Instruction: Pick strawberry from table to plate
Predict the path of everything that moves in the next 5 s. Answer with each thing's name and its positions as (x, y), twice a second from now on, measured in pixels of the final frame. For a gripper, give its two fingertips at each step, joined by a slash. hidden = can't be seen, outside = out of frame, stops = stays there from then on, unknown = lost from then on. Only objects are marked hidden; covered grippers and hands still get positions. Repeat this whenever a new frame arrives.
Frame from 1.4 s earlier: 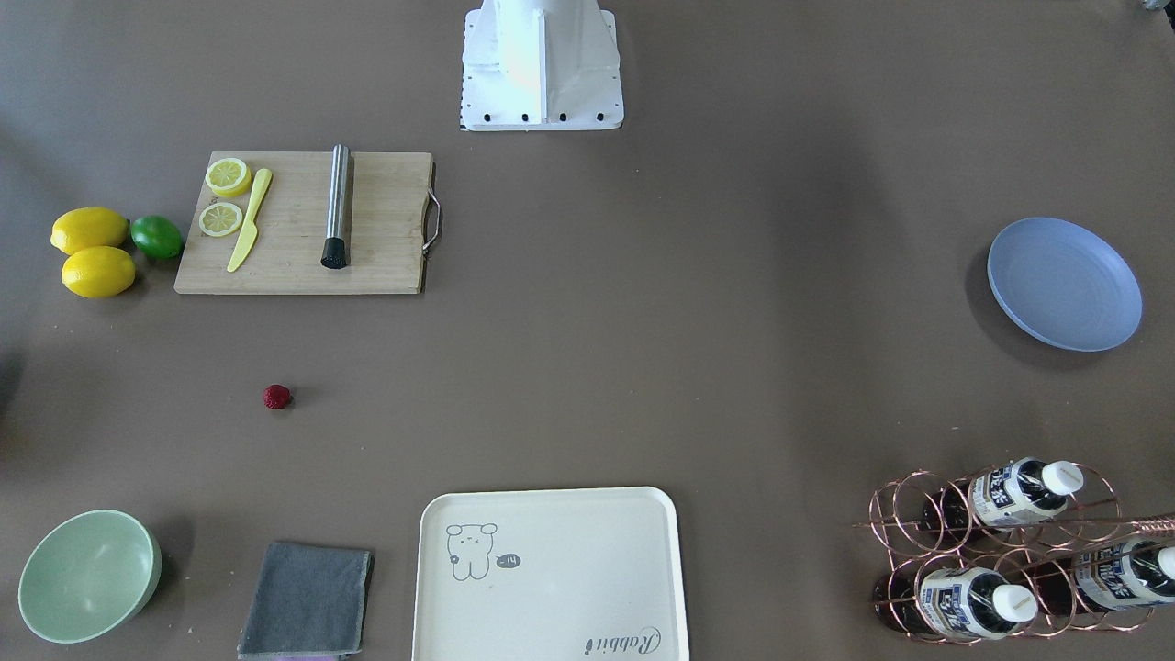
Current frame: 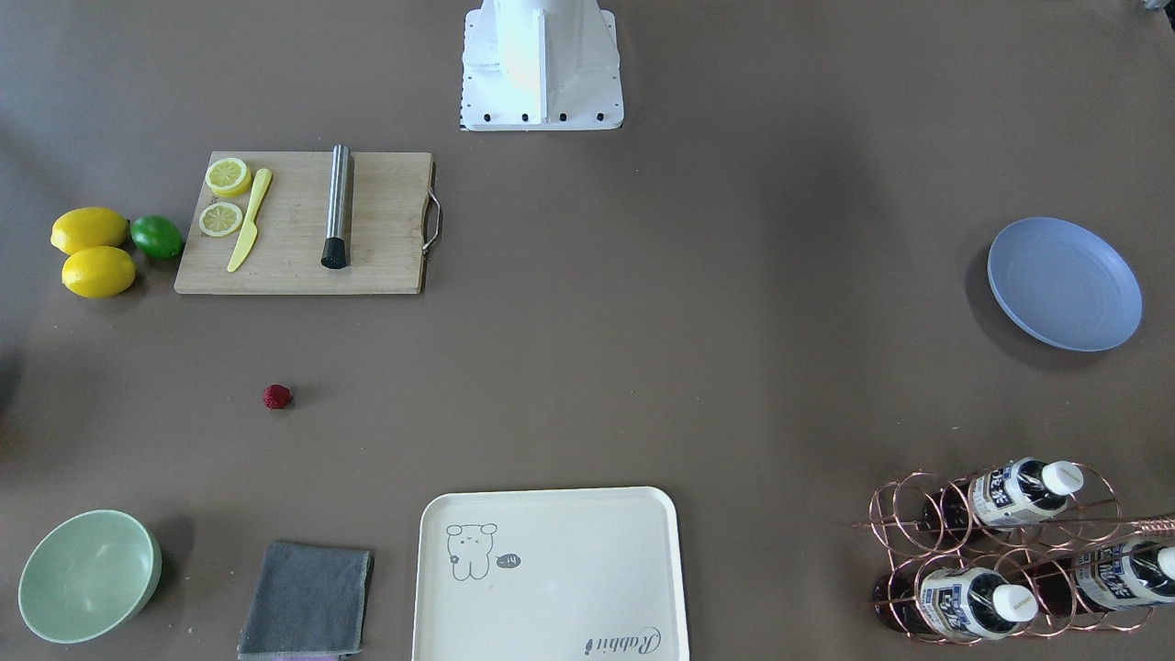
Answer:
blue plate: (1065, 283) (1065, 283) (1065, 283) (1065, 283) (1065, 283) (1065, 283) (1062, 281) (1052, 276) (1020, 287) (975, 309) (818, 336)
right gripper: outside outside outside outside outside outside (1114, 280)/(1123, 285) (1108, 283)/(1117, 287) (1082, 293)/(1091, 298) (1044, 307)/(1053, 313) (891, 332)/(900, 338)

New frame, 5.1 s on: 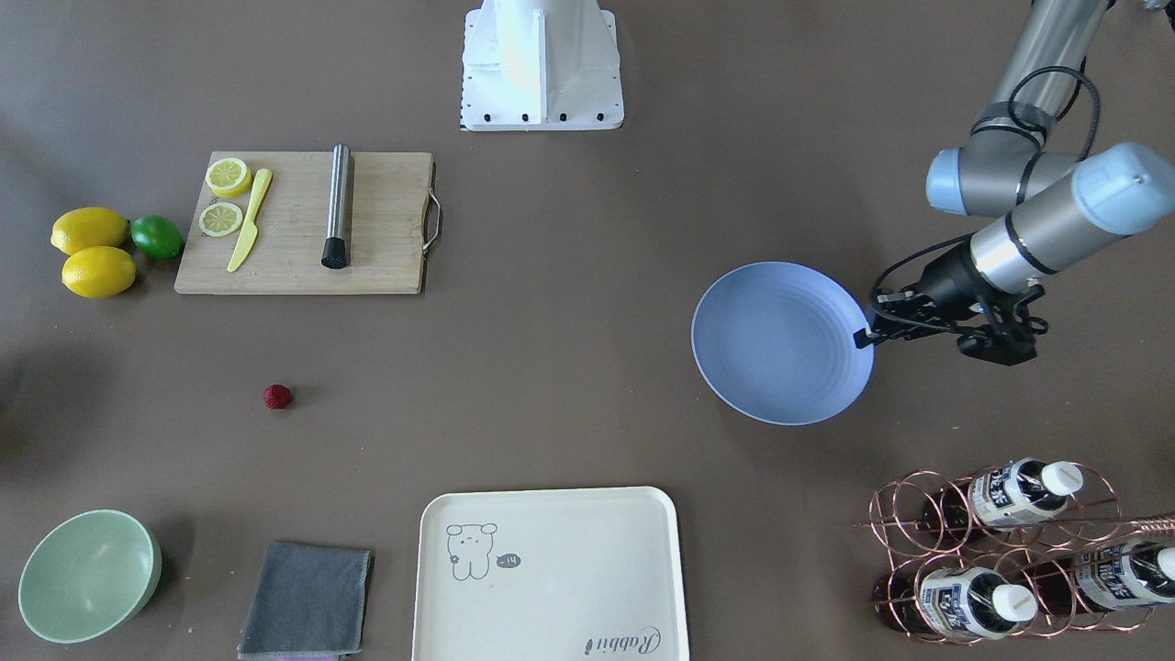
blue plate: (782, 342) (699, 338) (616, 335) (547, 332) stops
left gripper: outside outside outside outside outside (165, 378)/(83, 386) (231, 385)/(149, 391) (275, 390)/(199, 395) (285, 393)/(219, 396) (295, 395)/(240, 398) (301, 397)/(254, 398)
right gripper: (856, 338)/(865, 343) (771, 335)/(781, 341) (687, 333)/(697, 338) (639, 329)/(653, 336) (778, 320)/(819, 335) (918, 311)/(984, 334) (1070, 276)/(1111, 300) (1151, 255)/(1173, 279) outside outside outside

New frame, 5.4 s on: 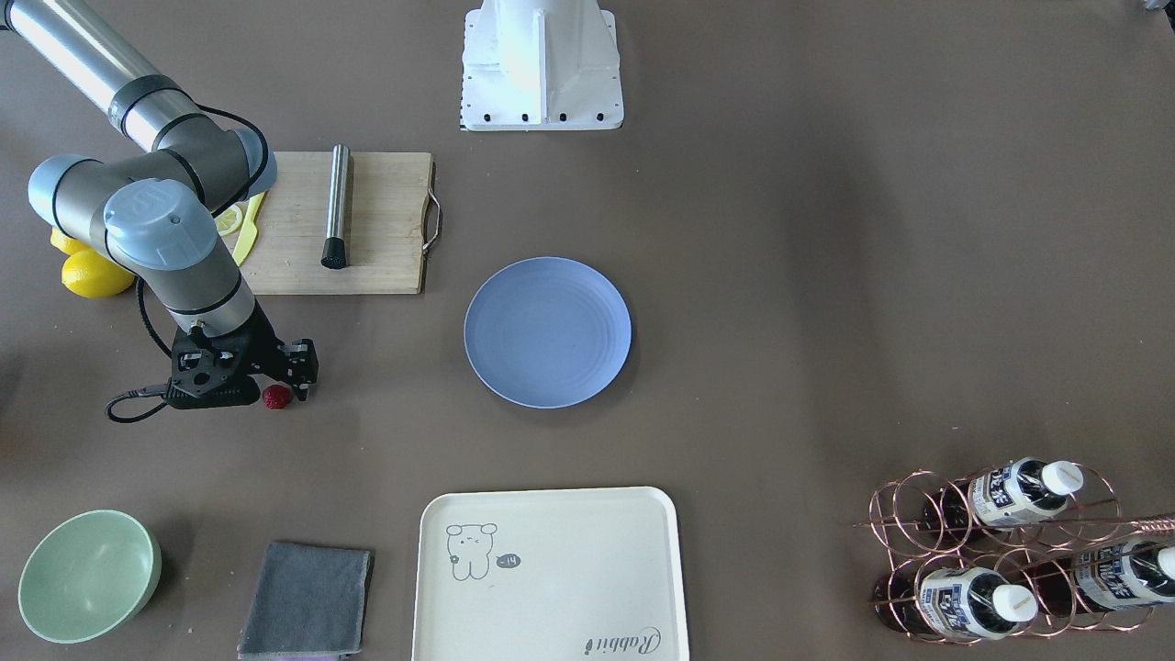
red strawberry: (277, 397) (324, 398) (382, 387) (448, 368) (515, 348) (550, 338) stops
left gripper: (301, 397)/(257, 398) (340, 399)/(309, 400) (394, 388)/(369, 389) (460, 368)/(436, 369) (526, 347)/(502, 349) (533, 347)/(502, 349) (470, 370)/(425, 373) (407, 394)/(347, 397) (365, 409)/(296, 413) outside outside

